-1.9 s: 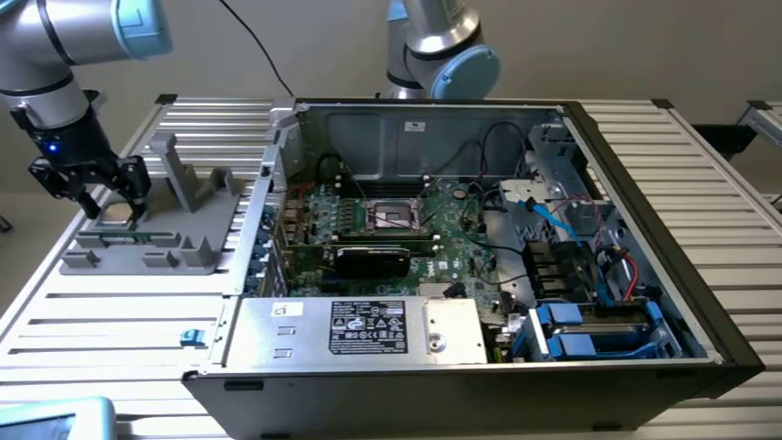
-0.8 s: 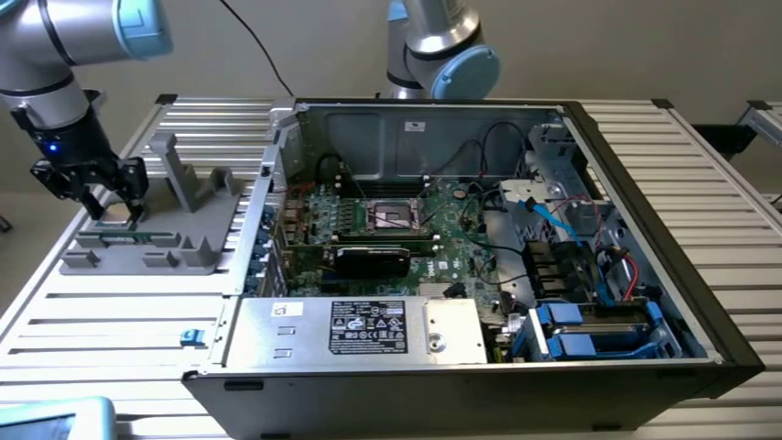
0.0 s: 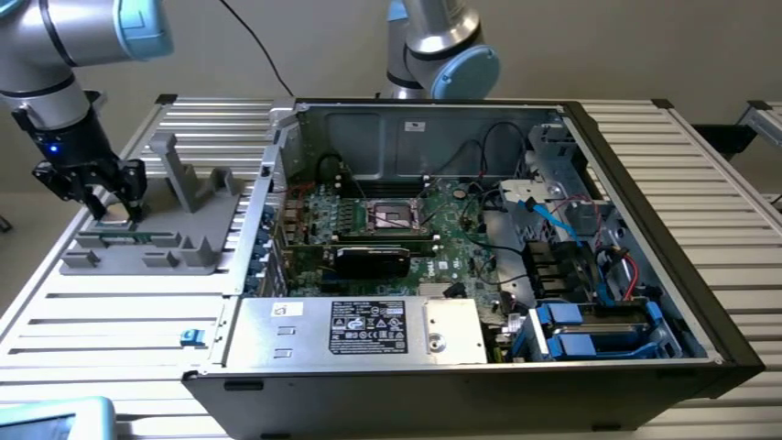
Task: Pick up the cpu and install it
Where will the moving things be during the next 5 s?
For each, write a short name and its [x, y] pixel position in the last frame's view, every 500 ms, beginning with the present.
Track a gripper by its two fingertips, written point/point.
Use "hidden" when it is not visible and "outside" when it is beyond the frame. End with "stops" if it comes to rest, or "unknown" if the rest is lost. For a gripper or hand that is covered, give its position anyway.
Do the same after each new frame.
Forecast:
silver square CPU: [117, 214] [112, 210] [106, 199] [100, 187] [95, 176] [93, 164] [92, 151] [92, 137] [97, 126] [103, 114] [113, 105]
gripper: [135, 216]/[104, 217] [131, 211]/[99, 212] [124, 201]/[92, 201] [120, 190]/[86, 190] [117, 179]/[82, 179] [114, 167]/[78, 167] [112, 154]/[75, 154] [114, 141]/[76, 141] [118, 127]/[79, 127] [124, 114]/[84, 113] [137, 110]/[97, 109]

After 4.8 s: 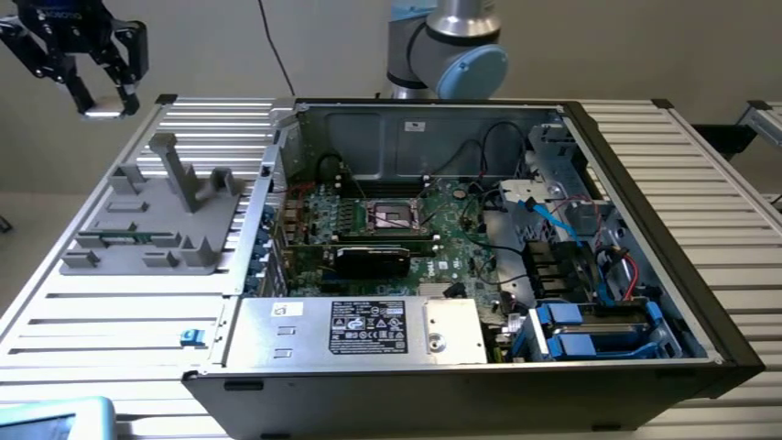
silver square CPU: [106, 108] [123, 102] [139, 97] [156, 92] [172, 87] [188, 82] [207, 79] [227, 77] [247, 75] [267, 74] [287, 76]
gripper: [131, 111]/[90, 110] [147, 109]/[107, 108] [164, 103]/[123, 102] [180, 96]/[139, 95] [195, 90]/[154, 88] [212, 86]/[171, 85] [231, 83]/[190, 82] [250, 81]/[209, 79] [269, 78]/[229, 77] [288, 78]/[248, 76] [308, 80]/[268, 78]

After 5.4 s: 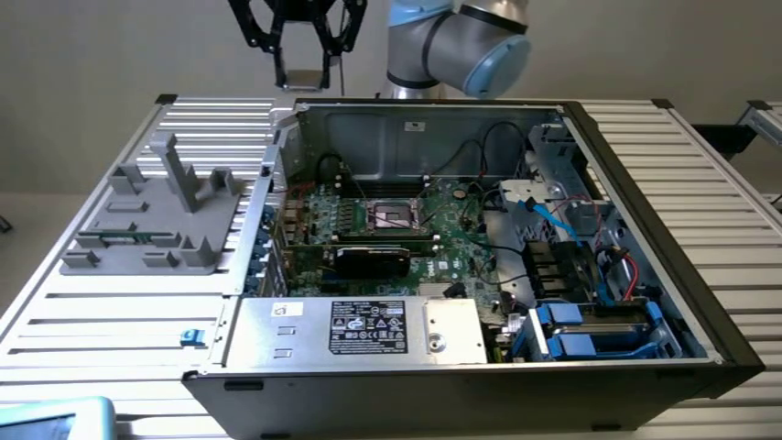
silver square CPU: [303, 81] [323, 86] [343, 91] [362, 94] [381, 97] [393, 99] [401, 102] [404, 106] [405, 109] stops
gripper: [324, 85]/[285, 83] [344, 92]/[305, 91] [363, 96]/[325, 95] [381, 98]/[344, 97] [400, 101]/[362, 99] [414, 103]/[377, 101] [420, 107]/[383, 106] [421, 110]/[385, 110] [423, 114]/[388, 113] stops

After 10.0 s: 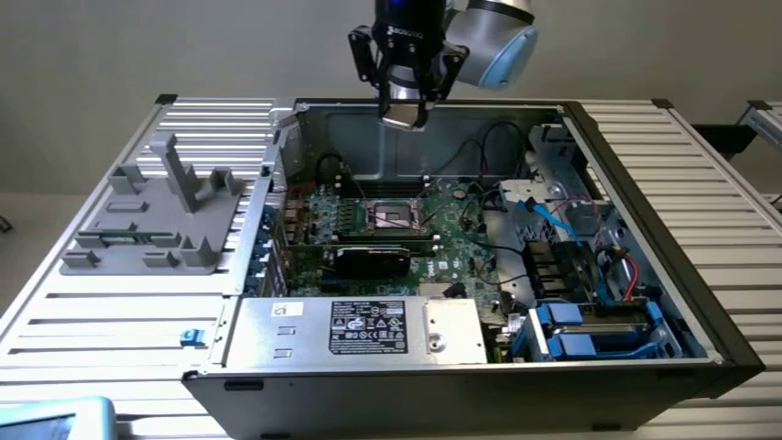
gripper: [419, 124]/[387, 115] [419, 125]/[387, 115] [418, 127]/[388, 115] [417, 128]/[388, 115] [416, 130]/[389, 116] [414, 131]/[390, 116] [413, 133]/[391, 117] [412, 135]/[392, 117] [410, 136]/[393, 118] stops

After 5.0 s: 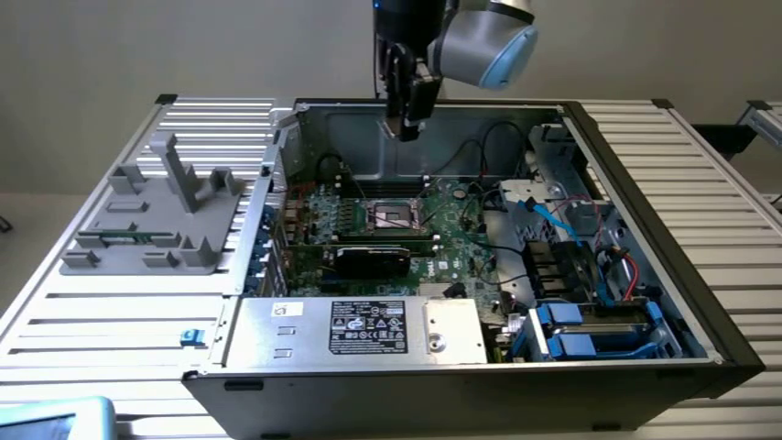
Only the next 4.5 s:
silver square CPU: [402, 126] [402, 127] [403, 127] [403, 127] [403, 131] [403, 138] [402, 143] [402, 151] [402, 160] [402, 168]
gripper: [407, 139]/[395, 120] [406, 140]/[396, 121] [406, 140]/[396, 121] [404, 141]/[398, 121] [403, 145]/[398, 125] [402, 152]/[398, 131] [402, 157]/[398, 137] [402, 165]/[399, 144] [402, 173]/[399, 152] [401, 179]/[399, 158]

